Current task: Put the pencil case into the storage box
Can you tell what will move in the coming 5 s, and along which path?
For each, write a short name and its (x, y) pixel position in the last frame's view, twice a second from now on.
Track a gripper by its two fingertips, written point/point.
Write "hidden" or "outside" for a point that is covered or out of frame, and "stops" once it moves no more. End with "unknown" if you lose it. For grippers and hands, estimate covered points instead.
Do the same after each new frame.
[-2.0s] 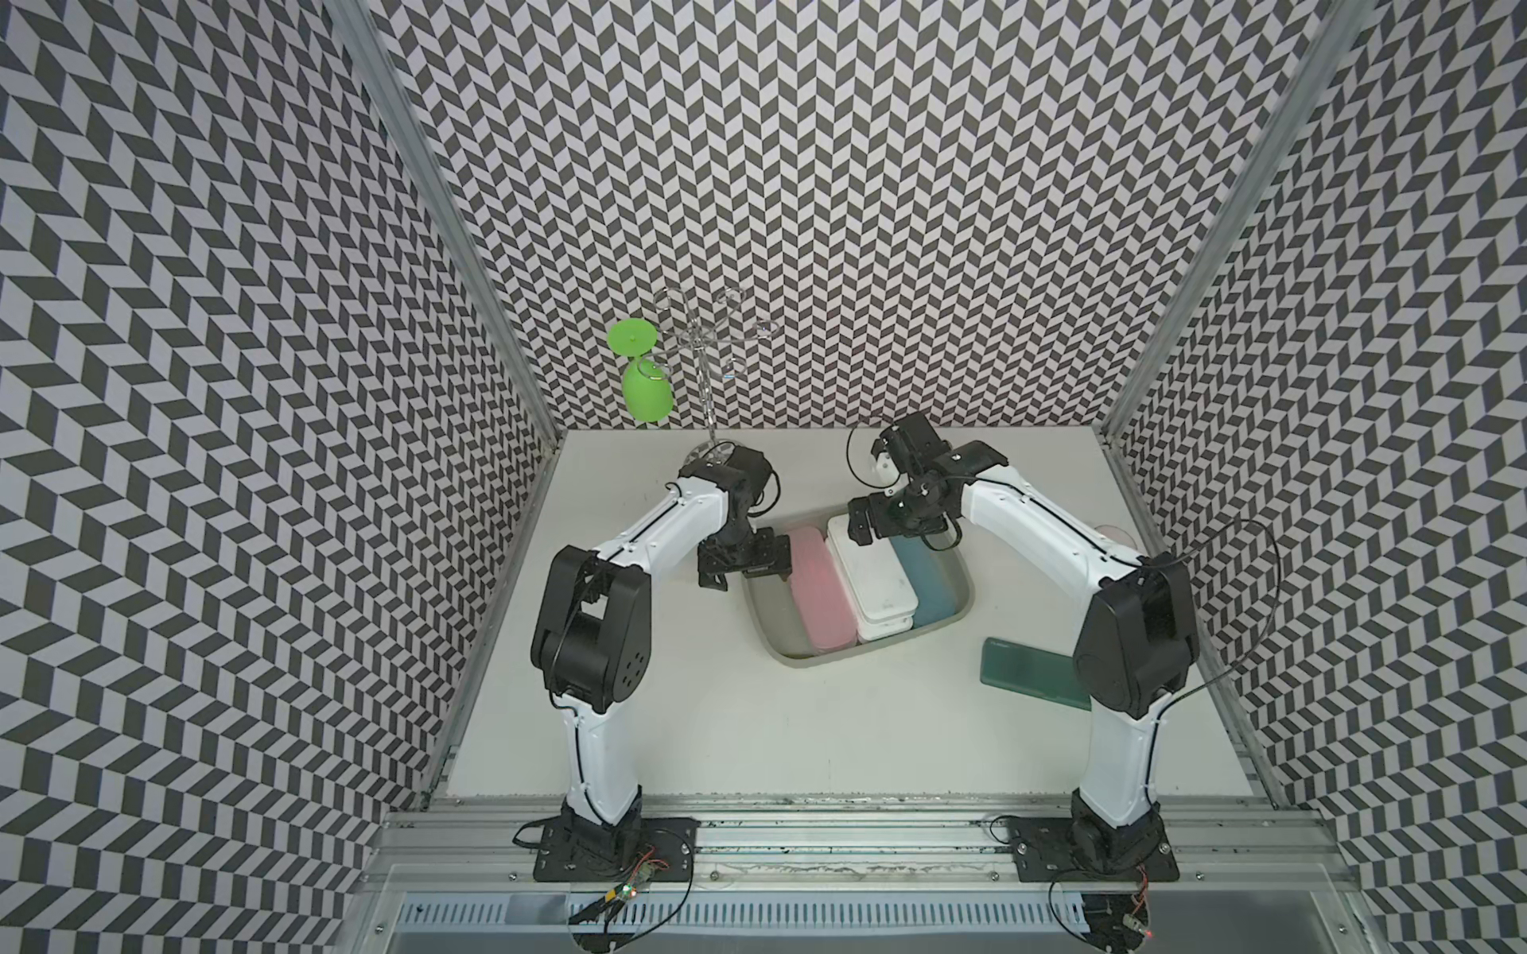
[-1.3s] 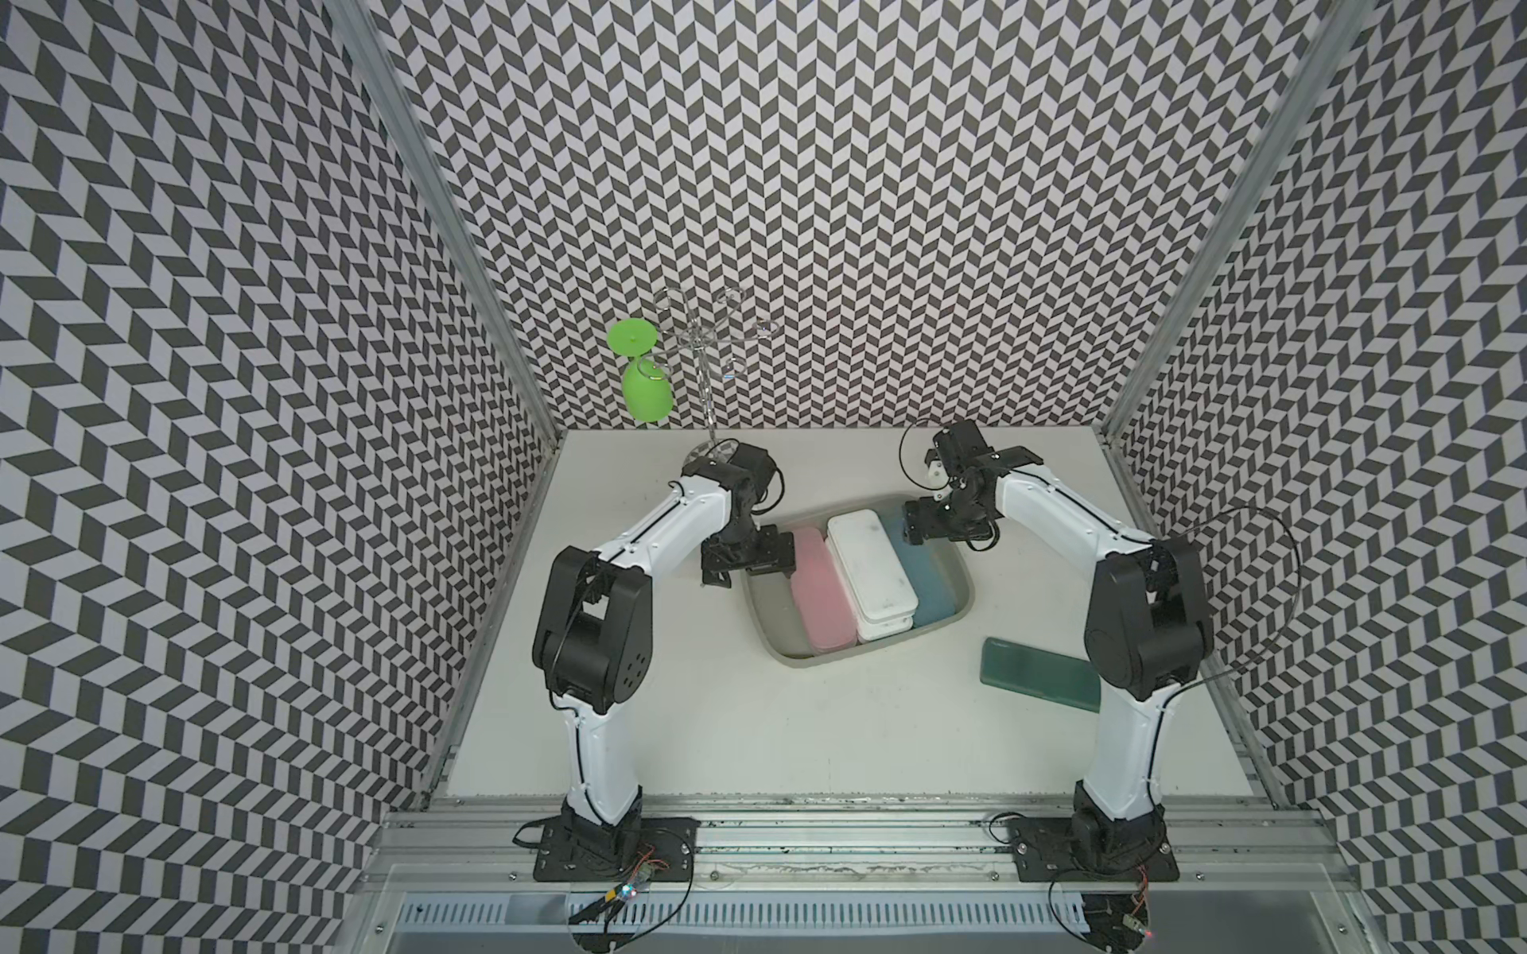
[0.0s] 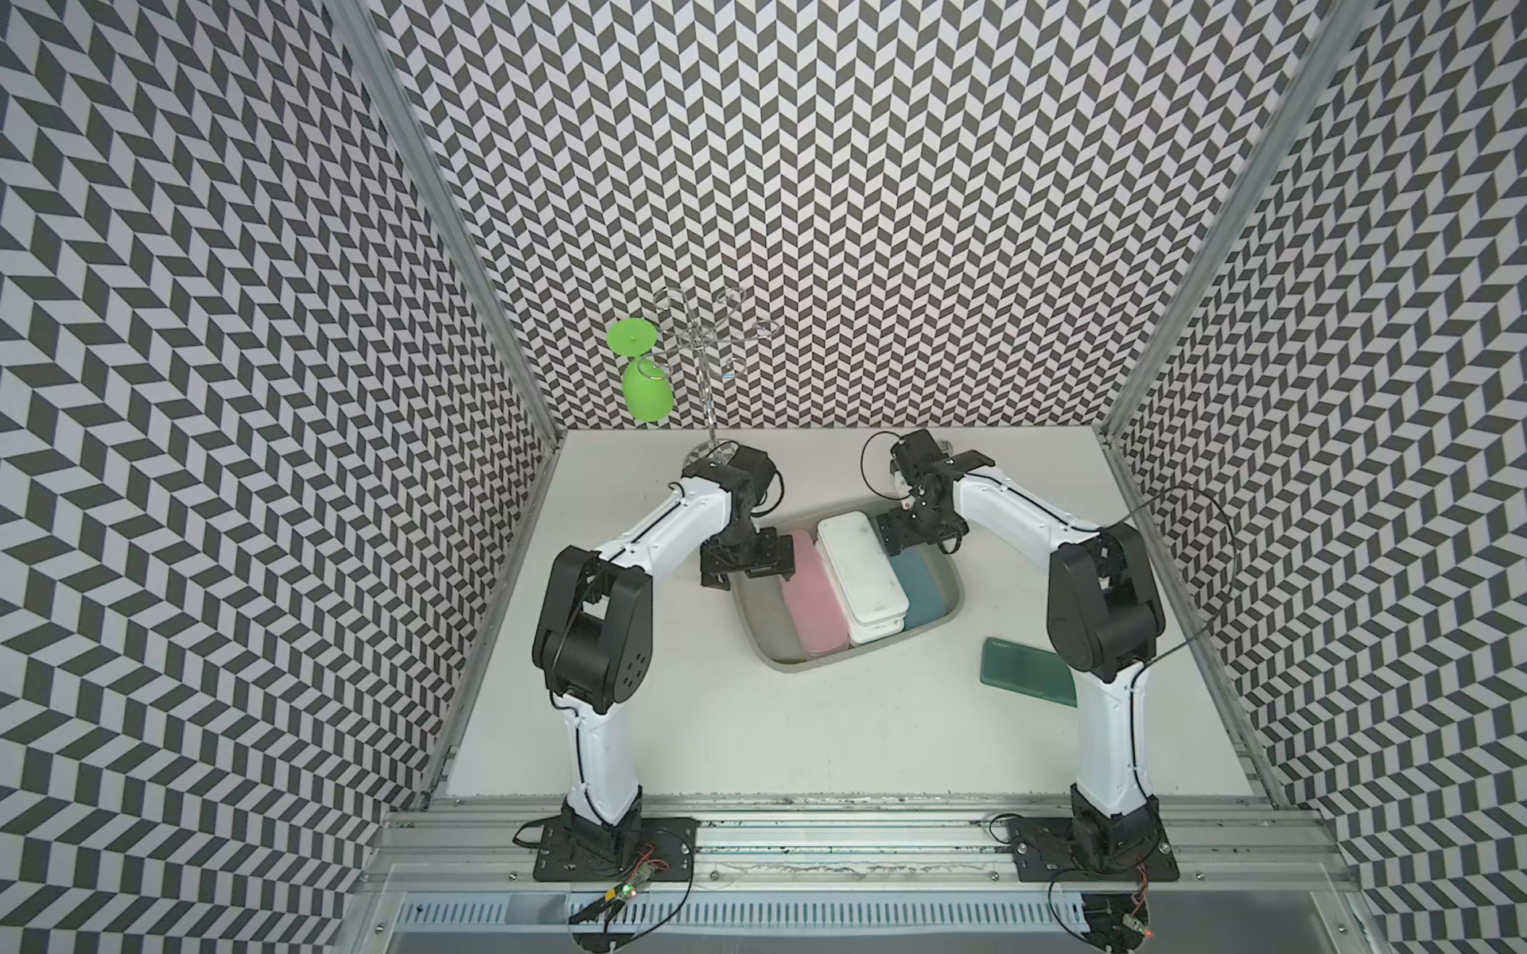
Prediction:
dark green pencil case: (1050, 675) (1050, 675) (1050, 675) (1050, 675) (1050, 675) (1050, 675) (1050, 675) (1050, 673) (1045, 638) (1038, 594) (985, 482)
robot's left gripper: (731, 587)/(788, 578) (732, 579)/(789, 570) (733, 573)/(790, 568) (735, 567)/(791, 567) (735, 568)/(790, 570) (734, 570)/(789, 572) (737, 563)/(793, 565) (738, 564)/(793, 565) (740, 562)/(795, 562) (740, 560)/(796, 561) (752, 558)/(809, 559)
robot's right gripper: (888, 546)/(936, 532) (961, 549)/(1019, 547) (961, 576)/(1014, 613) (1003, 604)/(1030, 665) (1030, 625)/(1049, 686) (1030, 626)/(1048, 688) (1029, 644)/(1049, 707) (1033, 649)/(1057, 708) (1018, 622)/(1053, 655) (1018, 581)/(1061, 592) (961, 484)/(1003, 482)

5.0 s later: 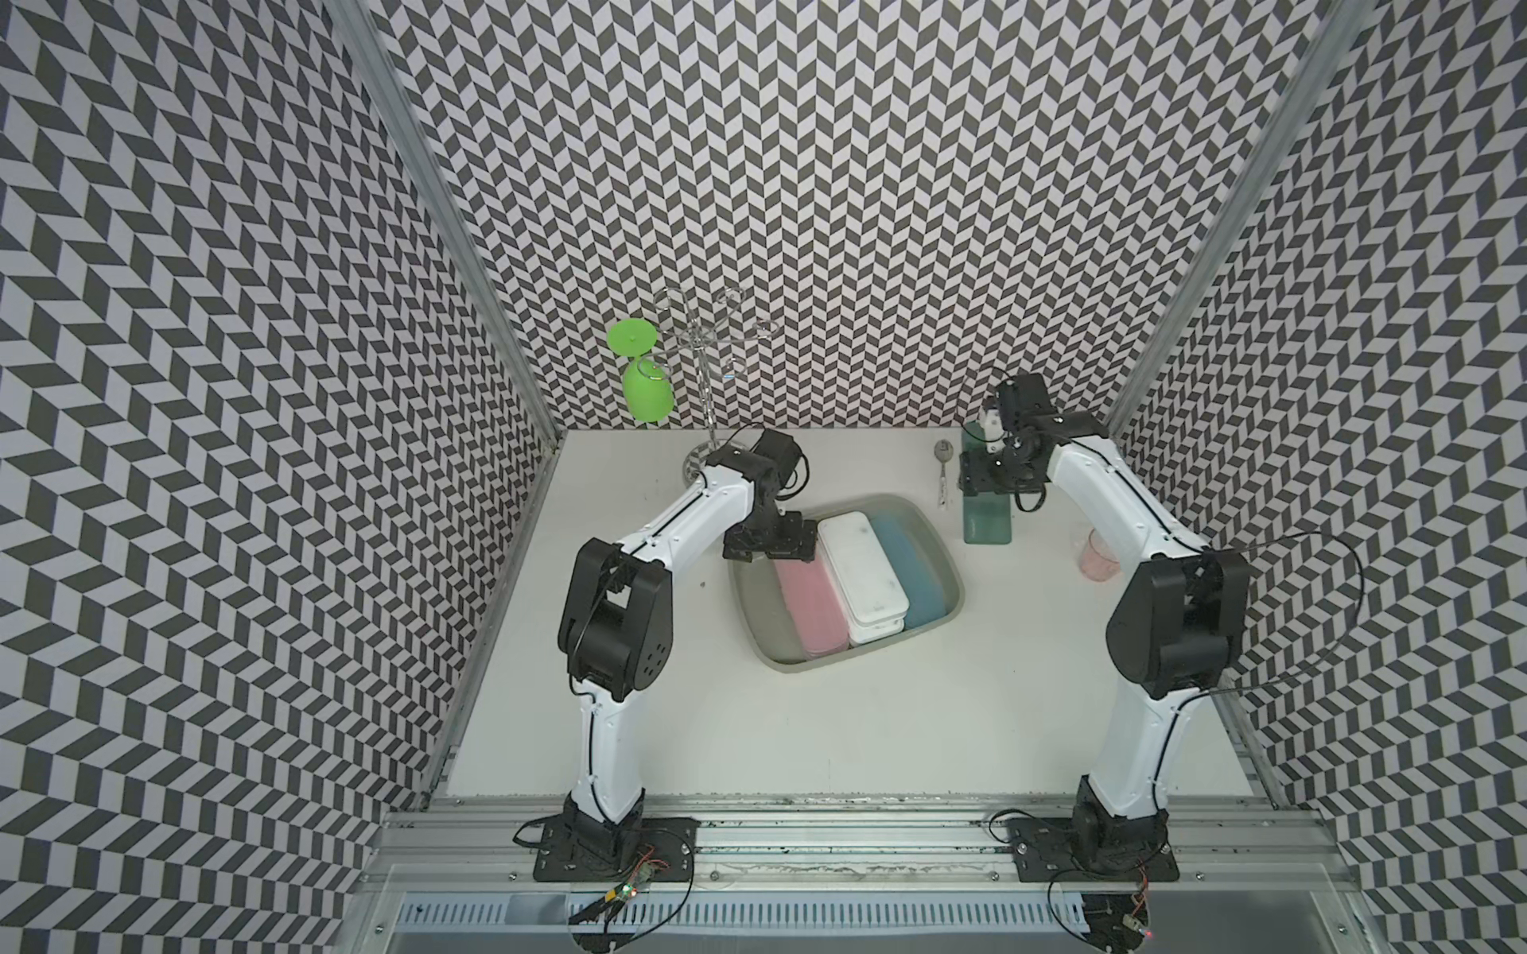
dark green pencil case: (985, 482) (916, 521) (915, 556) (911, 568) stops
robot's left gripper: (752, 558)/(809, 559) (753, 555)/(809, 556) (752, 559)/(808, 560) (751, 560)/(807, 561) (732, 519)/(789, 516) (622, 511)/(682, 499) (621, 544)/(681, 541) stops
robot's right gripper: (961, 484)/(1003, 482) (894, 524)/(933, 513) (895, 560)/(933, 545) (889, 565)/(939, 544) (955, 483)/(1012, 483) (986, 497)/(1044, 505) (987, 526)/(1044, 528) (977, 518)/(1032, 516) (984, 536)/(1041, 534) (1001, 545)/(1061, 545) (1000, 542)/(1061, 541)

